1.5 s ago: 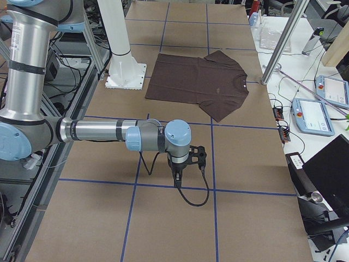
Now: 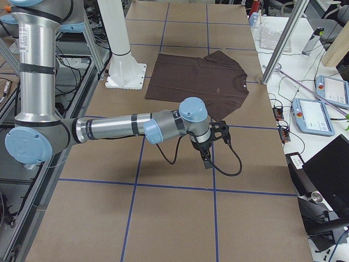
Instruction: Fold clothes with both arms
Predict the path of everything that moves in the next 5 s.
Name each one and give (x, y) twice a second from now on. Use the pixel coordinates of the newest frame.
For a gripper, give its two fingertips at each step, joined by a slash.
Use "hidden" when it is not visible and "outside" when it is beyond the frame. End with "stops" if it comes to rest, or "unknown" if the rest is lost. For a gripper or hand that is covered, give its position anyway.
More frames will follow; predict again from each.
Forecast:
robot's right gripper: (205, 148)/(209, 166) (213, 137)/(219, 153) (226, 109)/(228, 123) (226, 104)/(227, 113) (223, 111)/(223, 119) (222, 113)/(222, 121) (221, 114)/(221, 122) (221, 116)/(221, 121) (223, 113)/(223, 113) (225, 96)/(225, 96) (225, 92)/(225, 92)

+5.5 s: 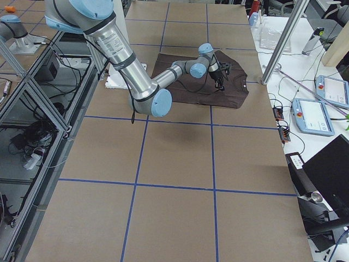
robot's left gripper: outside outside (217, 1)/(212, 6) (220, 23)/(218, 27) (221, 41)/(221, 43) (221, 47)/(221, 49) (221, 48)/(221, 51) (220, 50)/(220, 52) (219, 51)/(219, 53) (220, 52)/(220, 52) (223, 54)/(223, 55)
robot's right gripper: (223, 90)/(223, 90) (223, 87)/(222, 91) (227, 85)/(229, 95) (233, 104)/(239, 118) (230, 117)/(237, 132) (229, 119)/(236, 134) stops

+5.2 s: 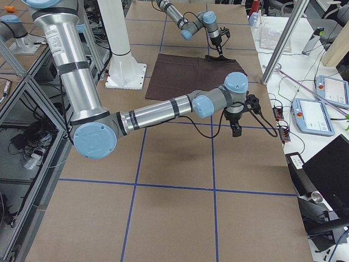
robot's left gripper: (222, 58)/(222, 58) (220, 61)/(220, 61) (218, 56)/(219, 61) (212, 49)/(212, 54) (197, 49)/(196, 53) (179, 50)/(178, 54) (167, 52)/(166, 56) (161, 54)/(160, 58) stops
robot's right gripper: (228, 120)/(234, 135) (228, 120)/(234, 135) (228, 115)/(233, 130) (212, 91)/(212, 105) (182, 80)/(179, 92) (161, 79)/(156, 90) (155, 79)/(150, 90) (154, 79)/(149, 90) (154, 80)/(149, 90) (154, 80)/(149, 90) (152, 82)/(147, 92)

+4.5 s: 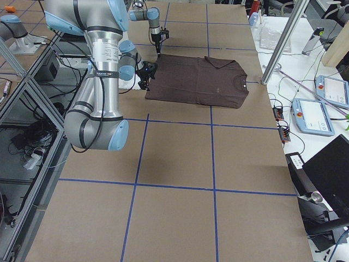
dark brown T-shirt: (196, 81) (196, 81) (196, 81) (196, 81) (196, 81) (196, 81) (196, 80) (195, 79) (188, 76) (188, 74) (196, 75)
robot's left gripper: (160, 56)/(160, 58) (160, 56)/(160, 57) (160, 56)/(160, 56) (160, 56)/(160, 56) (159, 56)/(159, 56) (159, 56)/(159, 56) (159, 56)/(159, 56) (157, 50)/(157, 50) (150, 34)/(150, 34) (162, 34)/(162, 35) (187, 35)/(187, 35)
robot's right gripper: (154, 80)/(149, 91) (151, 83)/(146, 92) (149, 86)/(145, 94) (149, 90)/(145, 95) (148, 95)/(144, 100) (147, 96)/(144, 100) (146, 98)/(146, 98) (149, 92)/(149, 92) (143, 76)/(143, 76) (156, 75)/(156, 75) (186, 76)/(186, 76)

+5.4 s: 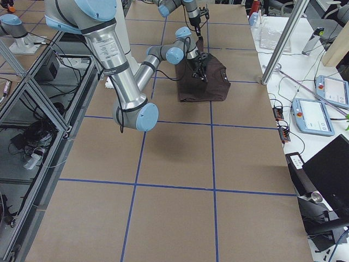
dark brown T-shirt: (201, 76) (202, 76) (202, 77) (202, 77) (202, 77) (202, 77) (202, 77) (202, 77) (202, 77) (207, 74) (214, 70)
robot's left gripper: (200, 39)/(200, 40) (210, 51)/(210, 51) (211, 52)/(211, 53) (210, 47)/(209, 52) (196, 45)/(194, 51) (186, 53)/(186, 55) (183, 55)/(182, 57) (181, 56)/(181, 58) (180, 57)/(180, 57) (190, 51)/(190, 51) (219, 46)/(219, 46)
robot's right gripper: (204, 81)/(204, 82) (215, 90)/(214, 90) (217, 93)/(217, 94) (220, 90)/(217, 96) (219, 86)/(215, 96) stops

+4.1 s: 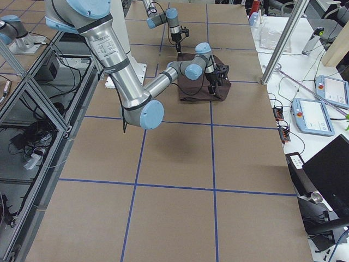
dark brown T-shirt: (202, 77) (209, 73) (216, 69) (222, 65) (222, 64) (222, 64) (222, 64) (222, 64) (222, 64) (222, 64) (219, 66)
robot's left gripper: (181, 56)/(181, 56) (197, 47)/(197, 47) (226, 47)/(226, 47) (237, 41)/(237, 43) (232, 37)/(231, 43) (231, 37)/(230, 44) (230, 38)/(229, 44) (230, 38)/(229, 44) (230, 38)/(228, 44) stops
robot's right gripper: (220, 86)/(216, 96) (219, 86)/(215, 96) (219, 85)/(215, 94) (218, 82)/(214, 92) (219, 73)/(214, 82) (218, 72)/(214, 80) (216, 75)/(213, 81) (215, 77)/(212, 83) (216, 78)/(213, 84) (215, 81)/(215, 82) (213, 79)/(213, 79)

